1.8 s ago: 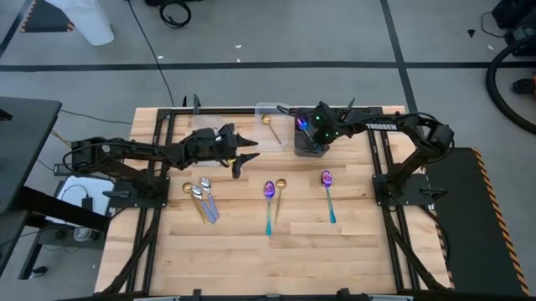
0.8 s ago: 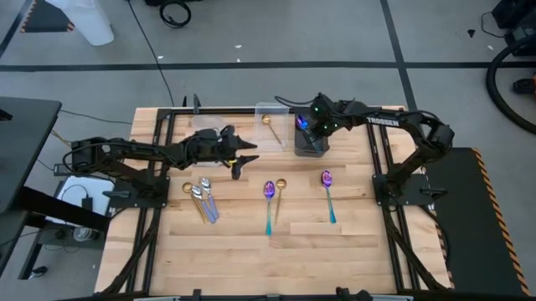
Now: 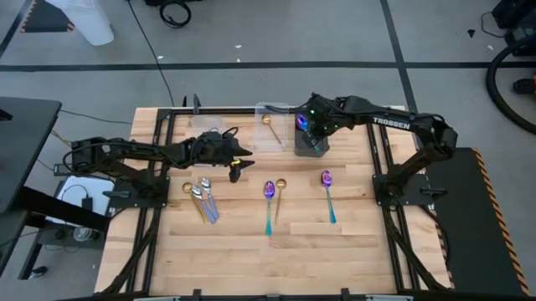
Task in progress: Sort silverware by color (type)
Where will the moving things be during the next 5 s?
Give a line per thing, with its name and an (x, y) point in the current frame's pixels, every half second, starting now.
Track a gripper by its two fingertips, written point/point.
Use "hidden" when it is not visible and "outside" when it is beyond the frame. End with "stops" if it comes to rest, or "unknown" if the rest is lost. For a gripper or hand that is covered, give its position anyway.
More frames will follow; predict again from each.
robot's right gripper: (314, 134)/(317, 131) (301, 157)/(303, 154) (309, 181)/(312, 179) (319, 190)/(324, 187) (323, 195)/(330, 191) (326, 197)/(334, 194) (325, 200)/(333, 197) (326, 201)/(334, 197) (325, 203)/(331, 201) (326, 203)/(327, 203) (326, 203)/(326, 203)

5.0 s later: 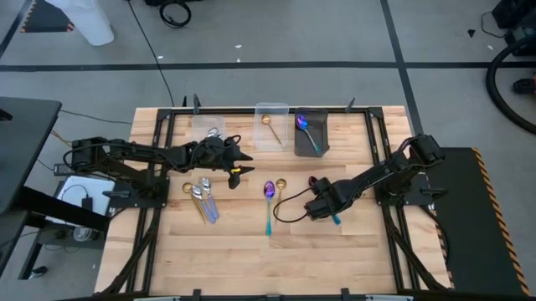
iridescent purple spoon: (324, 198) (324, 197) (321, 189) (317, 183) (316, 171) (313, 157) (315, 137) (315, 125) (316, 114) (315, 109) (310, 119)
robot's right gripper: (326, 203)/(326, 203) (326, 202)/(326, 202) (322, 193)/(322, 193) (317, 188)/(318, 188) (317, 178)/(317, 178) (313, 160)/(313, 160) (316, 137)/(317, 137) (320, 121)/(321, 120) (316, 116)/(316, 116) (315, 113)/(316, 113) (309, 122)/(310, 122)

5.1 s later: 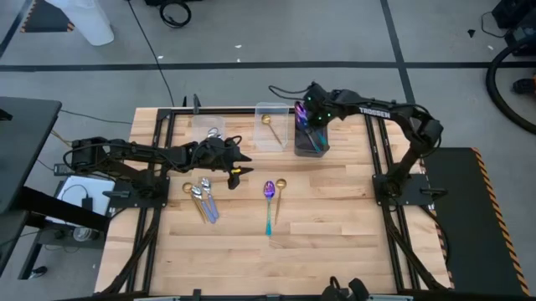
iridescent purple spoon: (309, 122) (310, 127) (311, 133) stops
robot's left gripper: (251, 161)/(253, 169) (251, 161)/(253, 169) (251, 161)/(253, 169) (251, 161)/(253, 169) (247, 163)/(249, 171) (240, 173)/(243, 179) (231, 187)/(235, 194) (220, 194)/(225, 200) (223, 196)/(228, 201) (222, 187)/(227, 191) (211, 196)/(217, 198)
robot's right gripper: (310, 126)/(310, 126) (312, 136)/(312, 136) (309, 139)/(313, 137) (308, 128)/(313, 126) (305, 128)/(309, 126) (293, 148)/(297, 142) (285, 169)/(288, 164) (285, 179)/(289, 173) (291, 181)/(295, 175) stops

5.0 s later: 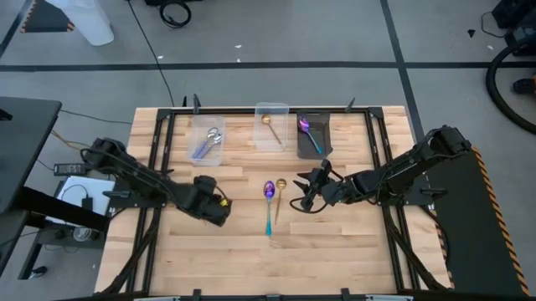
silver spoon with lavender handle: hidden hidden hidden hidden (216, 195) (220, 190) (221, 185) (217, 173) (212, 156) (211, 142) (209, 141)
robot's left gripper: (210, 197)/(216, 199) (207, 200)/(214, 201) (208, 200)/(214, 200) (211, 201)/(217, 202) (216, 201)/(218, 202) (222, 193)/(223, 194) (222, 187)/(224, 188) (214, 177)/(216, 179) (209, 159)/(211, 160) (210, 140)/(212, 141) (202, 132)/(203, 134)

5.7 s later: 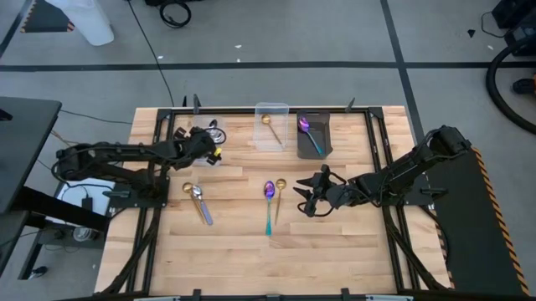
robot's left gripper: (203, 139)/(205, 140) (203, 144)/(205, 145) (200, 142)/(207, 146) (202, 140)/(209, 145) (206, 160)/(213, 164) (207, 190)/(212, 194) (205, 208)/(211, 212) (215, 218)/(220, 222) (204, 207)/(211, 212) (182, 209)/(190, 212) (189, 208)/(196, 212)

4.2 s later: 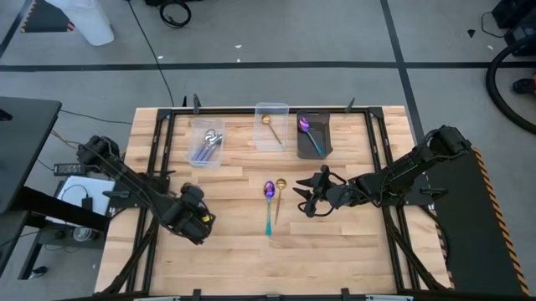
robot's left gripper: (193, 206)/(200, 210) (181, 209)/(189, 212) (200, 207)/(207, 210) (210, 199)/(217, 203) (219, 187)/(223, 195) (235, 179)/(237, 187) (233, 180)/(234, 189) (229, 185)/(229, 195) stops
robot's right gripper: (293, 188)/(296, 182) (293, 190)/(296, 184) (294, 191)/(296, 185) (288, 196)/(291, 190) (283, 197)/(287, 192) (287, 199)/(292, 195) (286, 201)/(291, 198) (280, 203)/(285, 200) (280, 202)/(285, 200) (269, 209)/(275, 206) (278, 207)/(284, 204)

